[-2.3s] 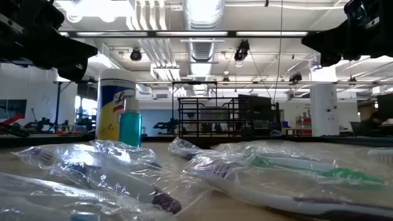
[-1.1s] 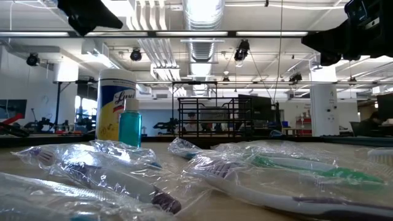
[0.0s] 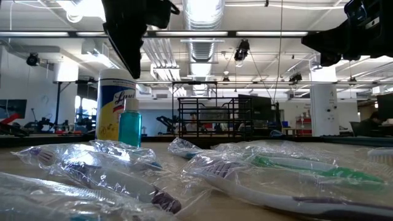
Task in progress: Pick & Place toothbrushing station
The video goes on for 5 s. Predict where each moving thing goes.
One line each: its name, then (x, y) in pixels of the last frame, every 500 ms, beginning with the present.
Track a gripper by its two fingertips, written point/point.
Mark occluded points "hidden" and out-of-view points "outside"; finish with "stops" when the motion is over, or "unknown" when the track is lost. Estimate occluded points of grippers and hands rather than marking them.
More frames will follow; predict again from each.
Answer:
teal mouthwash bottle: (130, 123) (130, 123) (130, 123) (130, 123) (130, 123) (130, 123) (130, 123) (169, 75) (203, 43) (211, 69) (208, 83)
robot's left gripper: (138, 76)/(138, 72) (148, 78)/(150, 75) (132, 91)/(137, 86) (132, 99)/(135, 95) (133, 103)/(135, 100) (134, 108)/(136, 106) (134, 108)/(134, 107) (173, 48)/(173, 44) (198, 32)/(199, 29) (203, 65)/(203, 64) (207, 67)/(206, 66)

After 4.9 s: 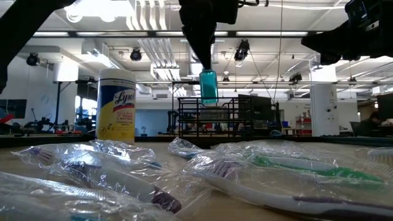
teal mouthwash bottle: (208, 82) (208, 87) (208, 100) (209, 110) (208, 118) stops
robot's left gripper: (206, 67)/(206, 66) (206, 74)/(206, 73) (206, 87)/(205, 87) (209, 96)/(208, 96) (208, 105)/(207, 105) (208, 112)/(207, 112) stops

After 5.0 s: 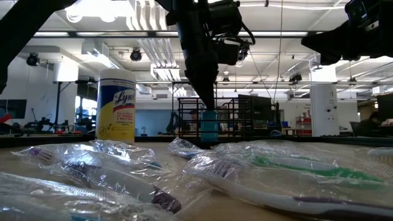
robot's left gripper: (210, 112)/(210, 112) (208, 109)/(208, 109) (207, 108)/(206, 108) (208, 108)/(206, 109) (209, 108)/(206, 109) (208, 106)/(205, 105) (211, 102)/(207, 101) (212, 100)/(207, 99) (210, 88)/(206, 86) (180, 60)/(179, 57) (143, 95)/(143, 95)
robot's right gripper: (302, 41)/(302, 41) (302, 41)/(302, 41) (302, 42)/(302, 43) (302, 43)/(302, 43) (302, 44)/(302, 44) (302, 45)/(302, 45) (302, 45)/(302, 45) (302, 45)/(302, 45) (302, 45)/(302, 45) (302, 47)/(302, 47) (306, 53)/(306, 53)

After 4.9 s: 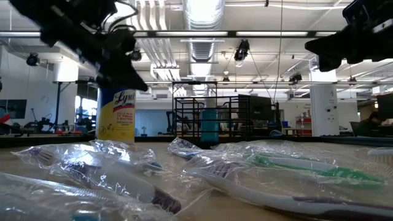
robot's left gripper: (147, 87)/(147, 87) (145, 118)/(145, 117) (169, 118)/(169, 118) (161, 132)/(161, 132) (161, 133)/(162, 132) (166, 129)/(166, 129) (167, 128)/(167, 128) (162, 126)/(162, 126) (138, 64)/(138, 64) (101, 27)/(101, 27) (85, 43)/(85, 43)
robot's right gripper: (307, 46)/(307, 46) (296, 72)/(296, 72) (263, 89)/(263, 90) (245, 119)/(245, 119) (245, 136)/(245, 137) (246, 139)/(246, 139) (246, 138)/(246, 138) (242, 120)/(242, 120) (261, 41)/(261, 41) outside outside

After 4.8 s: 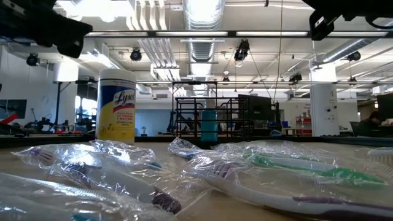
robot's left gripper: (90, 31)/(90, 31) (85, 45)/(84, 45) (85, 48)/(83, 47) (85, 49)/(83, 48) (85, 47)/(84, 46) (85, 53)/(85, 52) (86, 54)/(85, 53) (87, 54)/(87, 54) (88, 57)/(87, 56) (89, 68)/(89, 67) (89, 68)/(89, 68)
robot's right gripper: outside (300, 0)/(299, 0) (298, 30)/(298, 30) (298, 24)/(298, 24) outside outside outside outside outside outside outside

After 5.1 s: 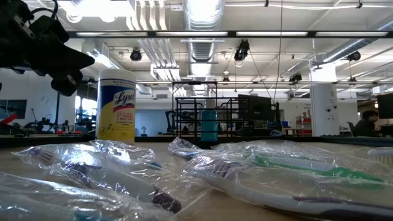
robot's left gripper: (89, 68)/(89, 68) (89, 68)/(89, 68) (89, 68)/(89, 68) (89, 69)/(89, 68) (89, 69)/(89, 68) (89, 72)/(89, 72) (89, 79)/(88, 78) (90, 78)/(89, 77) (91, 76)/(91, 76) (94, 77)/(94, 77) (98, 75)/(98, 74)
robot's right gripper: outside outside outside outside outside outside outside outside outside (316, 3)/(309, 10) (310, 11)/(305, 17)

